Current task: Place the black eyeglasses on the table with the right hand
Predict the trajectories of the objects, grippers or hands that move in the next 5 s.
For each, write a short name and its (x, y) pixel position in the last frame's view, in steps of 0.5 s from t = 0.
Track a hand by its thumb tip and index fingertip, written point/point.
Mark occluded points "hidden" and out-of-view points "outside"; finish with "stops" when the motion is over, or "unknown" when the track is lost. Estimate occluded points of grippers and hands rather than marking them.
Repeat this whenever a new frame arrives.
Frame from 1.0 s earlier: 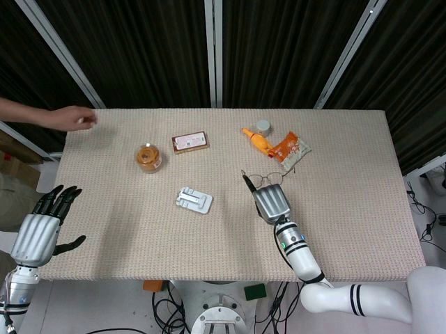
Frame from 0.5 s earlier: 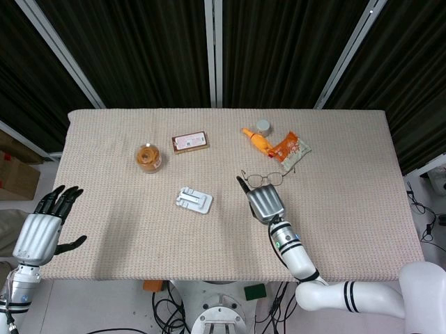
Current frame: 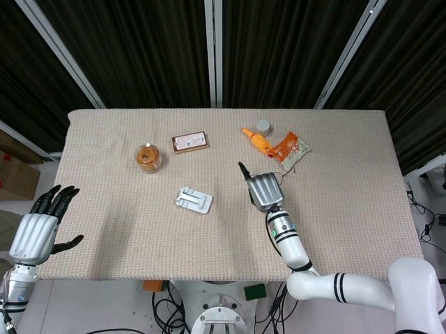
right robot hand: (251, 190)/(239, 163) (270, 190)/(260, 162) (285, 188)/(275, 161) (315, 183)/(308, 154) (316, 188)/(312, 163) (287, 187)/(282, 163) (267, 194)/(260, 170) (263, 192)/(255, 168) (270, 199)/(262, 175) (268, 200)/(260, 176) (269, 197)/(261, 173)

